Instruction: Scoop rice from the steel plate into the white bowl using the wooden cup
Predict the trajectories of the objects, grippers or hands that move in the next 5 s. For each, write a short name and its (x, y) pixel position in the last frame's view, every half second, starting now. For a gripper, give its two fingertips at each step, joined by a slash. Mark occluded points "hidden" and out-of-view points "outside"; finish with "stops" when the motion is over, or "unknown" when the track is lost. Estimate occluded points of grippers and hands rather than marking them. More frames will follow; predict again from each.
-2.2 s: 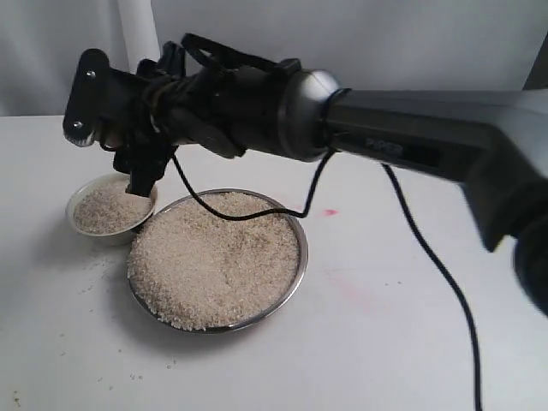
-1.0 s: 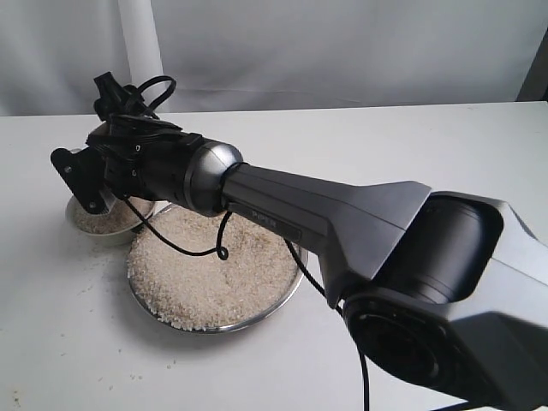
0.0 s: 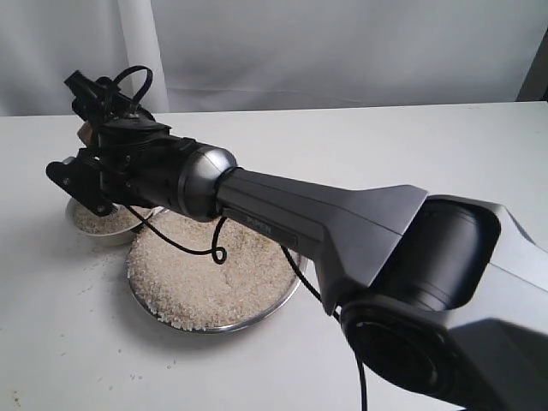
brown wooden cup: (108, 135) (107, 128) (112, 125) (149, 112) (223, 78) (297, 44) (387, 110) (407, 183) (405, 212) (405, 233) (405, 235)
robot's right gripper: (147, 136)/(106, 96) (137, 124)/(88, 88) (138, 124)/(89, 88) (141, 119)/(124, 60) (118, 99)/(127, 20) (266, 93)/(306, 19) (368, 129)/(428, 101) (369, 192)/(421, 176) (369, 220)/(419, 205) (371, 242)/(419, 226) (371, 245)/(419, 228)

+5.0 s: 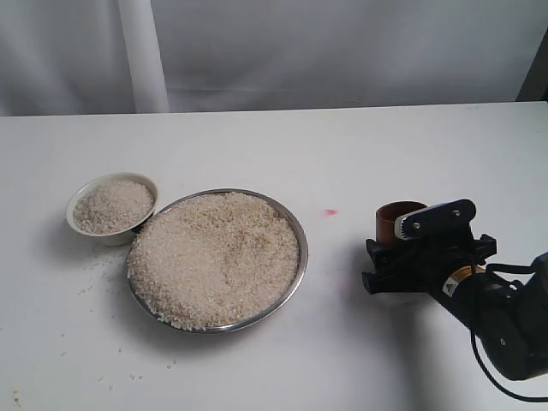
robot's right gripper: (371, 245)/(419, 228) (366, 247)/(425, 226) (366, 234)/(426, 214) (398, 178)/(429, 169) (435, 162)/(435, 162) (443, 144)/(443, 144) (449, 157)/(450, 157) outside outside outside outside

